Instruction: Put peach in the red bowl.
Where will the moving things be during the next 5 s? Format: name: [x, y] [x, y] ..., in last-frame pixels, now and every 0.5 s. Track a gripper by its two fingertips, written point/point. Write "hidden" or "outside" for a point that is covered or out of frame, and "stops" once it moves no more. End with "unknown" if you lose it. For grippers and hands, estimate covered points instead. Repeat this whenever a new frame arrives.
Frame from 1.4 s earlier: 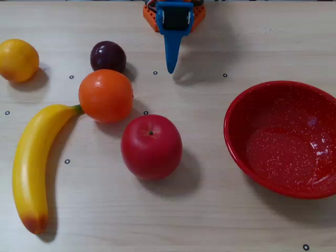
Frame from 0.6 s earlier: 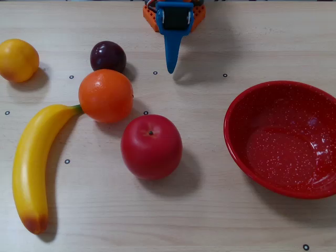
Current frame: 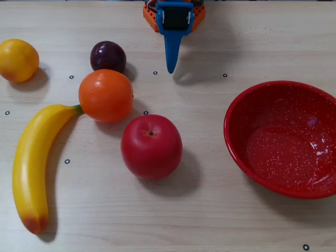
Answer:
blue gripper: [171, 71]/[171, 72] [171, 71]/[171, 72] [171, 71]/[171, 72] [171, 71]/[171, 72] [171, 71]/[171, 72] [169, 70]/[169, 71] [160, 63]/[160, 65] [147, 54]/[146, 55] [115, 37]/[113, 38] [72, 35]/[68, 35] [37, 32]/[32, 33]

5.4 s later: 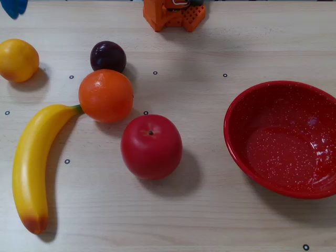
blue gripper: [22, 13]/[14, 18] [20, 11]/[8, 29] [21, 16]/[7, 42] [20, 27]/[7, 54] [19, 31]/[6, 59] [17, 34]/[5, 62] [17, 39]/[6, 67] [20, 46]/[10, 76] [21, 52]/[13, 81] [21, 54]/[14, 83] [21, 55]/[15, 84]

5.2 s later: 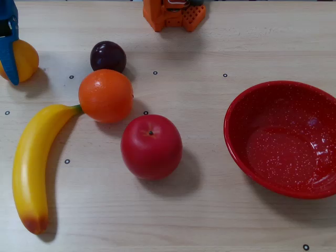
yellow peach: [17, 60] [18, 60] [20, 56] [9, 41] [7, 41] [30, 24] [74, 35] [118, 46] [222, 93] [282, 109] [293, 123]
blue gripper: [20, 56]/[16, 84] [21, 56]/[18, 84] [23, 51]/[20, 79] [13, 37]/[6, 66] [10, 39]/[4, 68] [25, 28]/[29, 52] [63, 37]/[82, 62] [102, 47]/[134, 72] [193, 93]/[254, 116] [251, 115]/[321, 128] [264, 128]/[331, 139]

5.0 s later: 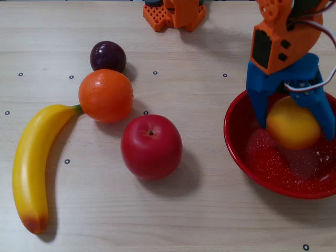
yellow peach: [293, 123] [293, 127] [292, 131] [291, 134] stops
blue gripper: [264, 128]/[331, 139] [256, 121]/[306, 131] [247, 115]/[281, 123] [236, 104]/[254, 109] [211, 71]/[220, 72] [179, 37]/[183, 36] [170, 24]/[172, 25] [170, 53]/[171, 54] [171, 66]/[172, 67] [172, 73]/[173, 74] [172, 72]/[173, 74]

